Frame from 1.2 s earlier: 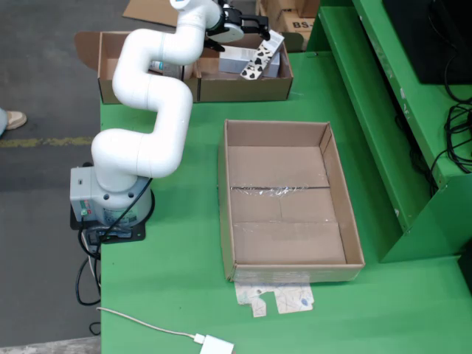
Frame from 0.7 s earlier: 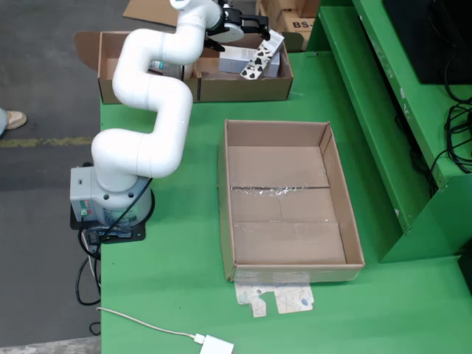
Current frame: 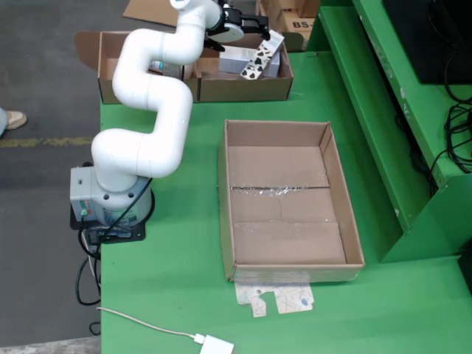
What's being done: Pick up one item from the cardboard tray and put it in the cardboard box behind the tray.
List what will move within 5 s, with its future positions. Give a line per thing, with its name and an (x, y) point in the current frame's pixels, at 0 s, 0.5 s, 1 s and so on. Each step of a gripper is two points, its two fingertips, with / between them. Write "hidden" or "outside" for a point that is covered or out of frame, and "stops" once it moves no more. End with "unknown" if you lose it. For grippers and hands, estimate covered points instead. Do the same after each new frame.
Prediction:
black two-finger gripper: (267, 38)/(223, 50) (272, 39)/(228, 51) (292, 45)/(248, 54) (314, 60)/(272, 58) (333, 82)/(298, 72) (338, 87)/(319, 78) (333, 82)/(322, 80) (319, 96)/(311, 92) (304, 110)/(299, 104) (289, 131)/(287, 124) (283, 142)/(281, 134)

